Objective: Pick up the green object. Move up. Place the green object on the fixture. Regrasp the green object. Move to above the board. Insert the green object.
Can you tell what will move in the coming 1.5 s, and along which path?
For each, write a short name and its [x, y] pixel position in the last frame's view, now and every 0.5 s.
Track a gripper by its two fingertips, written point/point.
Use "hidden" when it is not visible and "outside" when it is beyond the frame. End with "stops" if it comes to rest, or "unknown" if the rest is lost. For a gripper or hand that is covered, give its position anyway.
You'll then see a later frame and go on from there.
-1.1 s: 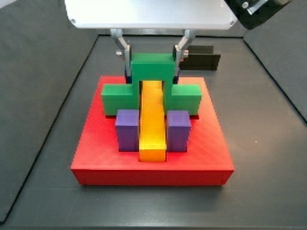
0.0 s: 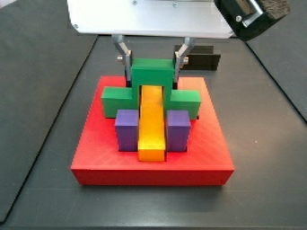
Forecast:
green arch block: [152, 90] [153, 93] [155, 97] [154, 102]
gripper: [164, 78]/[140, 77] [168, 79]/[145, 78] [167, 90]/[145, 89] [166, 98]/[144, 97]

